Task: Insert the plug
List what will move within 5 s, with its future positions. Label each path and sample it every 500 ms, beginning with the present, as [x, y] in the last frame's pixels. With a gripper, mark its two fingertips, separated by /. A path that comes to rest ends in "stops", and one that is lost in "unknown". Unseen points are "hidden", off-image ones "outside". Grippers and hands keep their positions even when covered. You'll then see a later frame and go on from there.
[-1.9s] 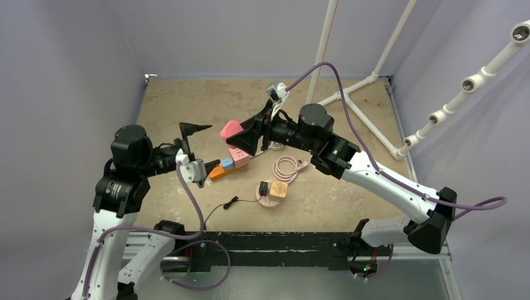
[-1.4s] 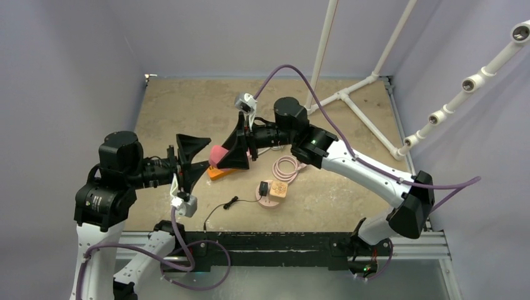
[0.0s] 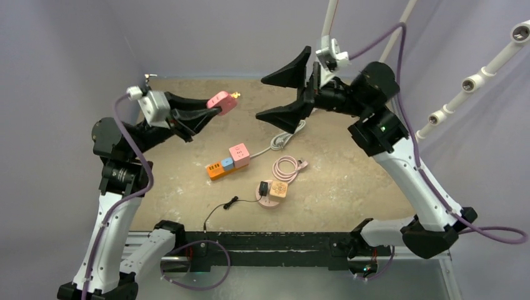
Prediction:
pink plug adapter: [223, 102] [216, 84] [213, 89] [210, 93] [217, 115] [224, 137] [224, 149] [224, 159] [225, 168] [227, 172] [228, 167]
robot's left gripper: [218, 102]/[219, 105] [208, 83]/[209, 85] [205, 87]/[206, 90] [208, 93]/[209, 96] [215, 102]/[228, 132] [222, 140]/[228, 167] [224, 155]/[228, 178] [226, 160]/[228, 178] [225, 162]/[227, 182] [226, 172]/[226, 176] [229, 167]/[229, 170]
robot's right gripper: [257, 114]/[261, 82] [254, 104]/[253, 81] [235, 105]/[230, 89] [221, 92]/[220, 91] [223, 107]/[224, 105] [225, 133]/[226, 131] [224, 154]/[225, 152] [225, 158]/[226, 156] [222, 164]/[223, 162] [224, 169]/[225, 167] [225, 169]/[232, 153]

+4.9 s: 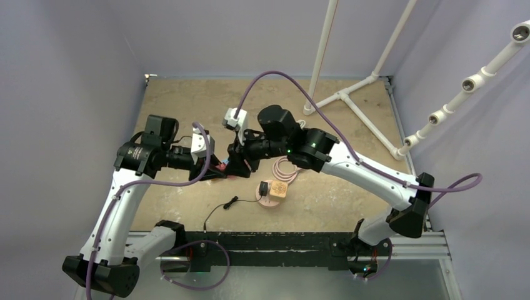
pink plug adapter: [227, 170] [232, 148] [234, 135] [238, 138] [230, 148] [225, 148] [219, 155] [218, 146] [216, 137] stops
robot's left gripper: [228, 171]/[228, 174] [234, 141]/[234, 145] [233, 140]/[233, 143] [216, 119]/[223, 154] [216, 128]/[216, 152] [222, 138]/[218, 157] [223, 141]/[219, 156] [221, 137]/[218, 151] [216, 126]/[217, 142] stops
robot's right gripper: [224, 171]/[228, 160] [241, 147]/[249, 130] [231, 136]/[232, 134] [239, 137]/[240, 134] [229, 146]/[230, 144] [224, 146]/[225, 143] [218, 151]/[219, 148] [214, 153]/[219, 142] [219, 138]/[224, 125] [212, 137]/[215, 130] [204, 139]/[205, 137]

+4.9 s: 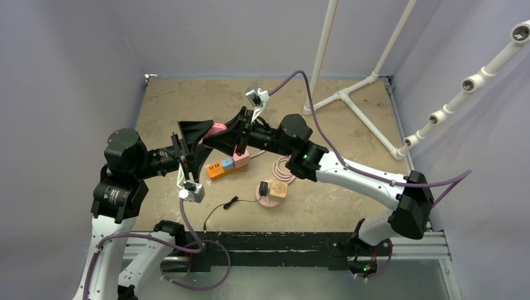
pink plug adapter: [214, 136] [214, 137] [214, 140] [222, 138] [248, 125] [271, 114] [283, 110] [289, 108] [282, 115] [270, 130] [255, 149]
orange power strip with blue and pink adapters: [229, 165] [229, 165] [229, 165] [229, 165] [229, 165] [228, 165] [227, 164] [229, 171] [229, 175] stops
coiled pink cable: [288, 168] [288, 168] [288, 168] [288, 168] [288, 168] [288, 168] [288, 168] [289, 170] [293, 177] stops
bundled white cable: [287, 136] [287, 136] [287, 136] [287, 136] [287, 136] [287, 136] [287, 137] [286, 145] [284, 153] stops
robot's left gripper: [214, 124]/[217, 141] [214, 126]/[216, 142] [214, 128]/[216, 144] [208, 118]/[216, 147] [216, 142]/[227, 163] [231, 150]/[240, 168] [241, 151]/[246, 163] [247, 167]/[244, 180] [249, 171]/[239, 189] [229, 137]/[225, 162] [217, 165]/[216, 192]
robot's right gripper: [204, 140]/[206, 136] [204, 139]/[205, 137] [203, 138]/[204, 136] [213, 141]/[215, 138] [255, 112]/[257, 110] [260, 116]/[263, 114] [272, 114]/[275, 112] [283, 106]/[286, 104] [277, 110]/[280, 108] [269, 121]/[271, 118] [235, 161]/[236, 158]

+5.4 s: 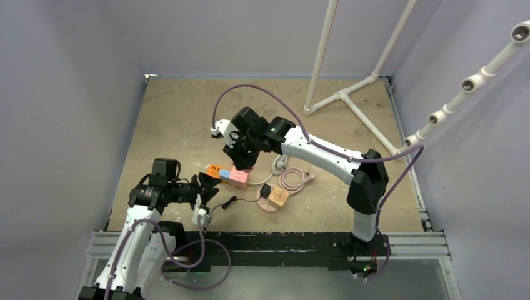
pink plug adapter: [244, 164] [238, 164] [233, 163] [227, 163] [229, 166] [236, 159] [238, 154] stops
robot's left gripper: [222, 183]/[220, 190] [220, 148]/[221, 176] [226, 151]/[224, 178] [226, 164]/[224, 176] [225, 167]/[225, 169] [229, 159]/[229, 161] [230, 153]/[230, 155] [230, 143]/[228, 164] [229, 149]/[229, 153] [236, 157]/[235, 159] [238, 152]/[237, 155]
robot's right gripper: [237, 168]/[238, 165] [242, 167]/[243, 164] [231, 172]/[232, 168] [225, 168]/[226, 164] [224, 170]/[225, 166] [236, 164]/[237, 158] [240, 164]/[241, 158] [238, 165]/[238, 161] [237, 160]/[237, 156] [238, 161]/[239, 157] [236, 166]/[237, 153]

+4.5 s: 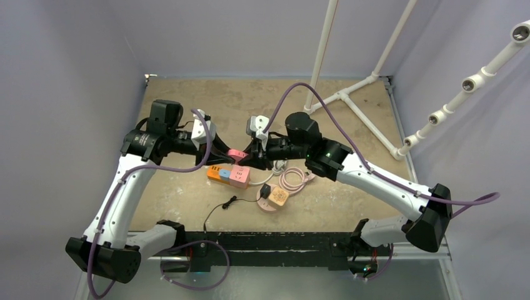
robot's left gripper: [236, 157]/[235, 159] [238, 152]/[237, 154] [238, 145]/[237, 157] [236, 144]/[235, 154] [225, 159]/[225, 175] [224, 180]/[222, 188] [228, 180]/[226, 188] [232, 183]/[231, 187] stops
robot's right gripper: [238, 161]/[239, 157] [235, 165]/[236, 152] [232, 161]/[232, 158] [235, 164]/[235, 160] [236, 162]/[237, 158] [237, 168]/[238, 166] [236, 166]/[237, 163] [238, 169]/[240, 166] [238, 168]/[239, 165] [237, 168]/[238, 165] [236, 173]/[237, 170]

